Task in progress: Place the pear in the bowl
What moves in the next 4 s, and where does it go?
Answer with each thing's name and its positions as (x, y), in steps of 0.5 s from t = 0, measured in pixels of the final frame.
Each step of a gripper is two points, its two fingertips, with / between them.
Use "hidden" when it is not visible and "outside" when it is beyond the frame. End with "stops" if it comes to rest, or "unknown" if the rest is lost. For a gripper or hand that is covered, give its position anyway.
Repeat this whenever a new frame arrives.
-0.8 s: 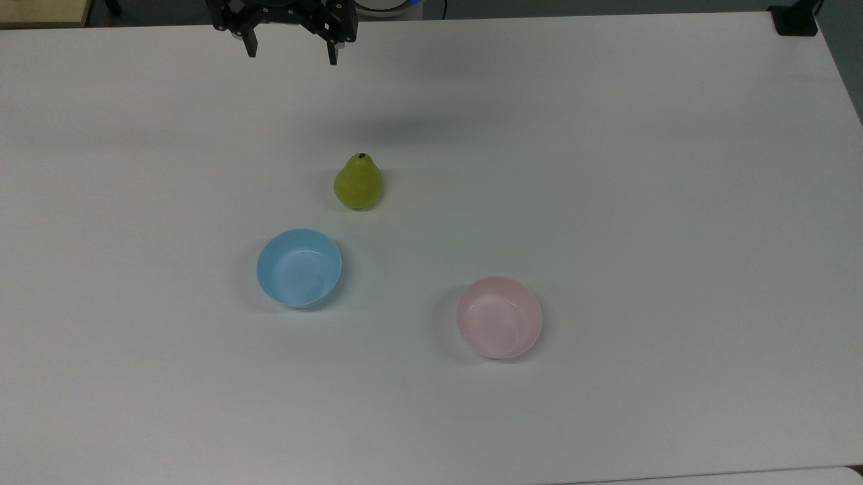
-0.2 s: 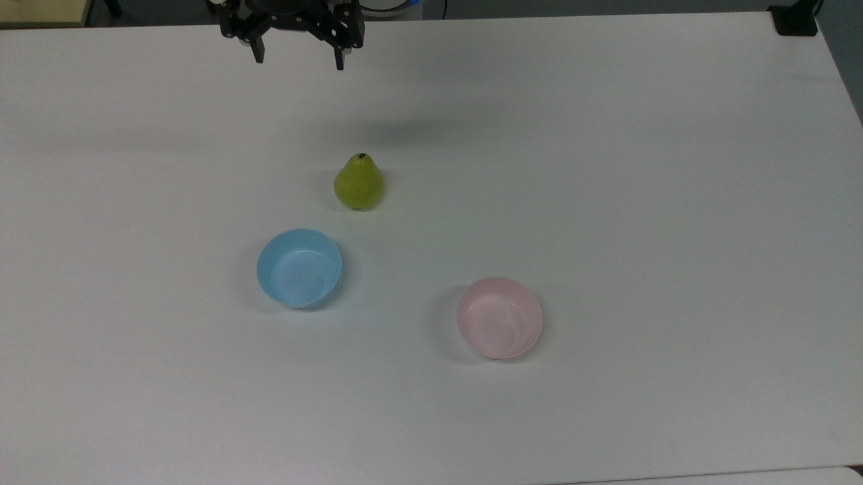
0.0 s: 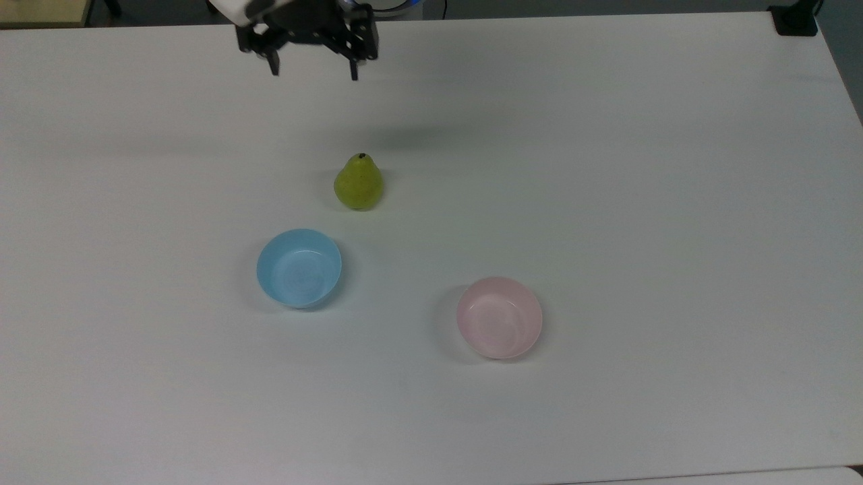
green pear: (359, 183) (359, 183) (357, 184) (357, 186) (384, 191) (457, 253) (495, 298) (502, 311) (504, 327)
gripper: (283, 70)/(354, 75) (336, 158)/(397, 155) (330, 176)/(384, 170) (333, 180)/(378, 175) (352, 190)/(406, 187) (429, 253)/(485, 251) (476, 305)/(529, 305) (473, 307)/(527, 308) (456, 284)/(524, 287)

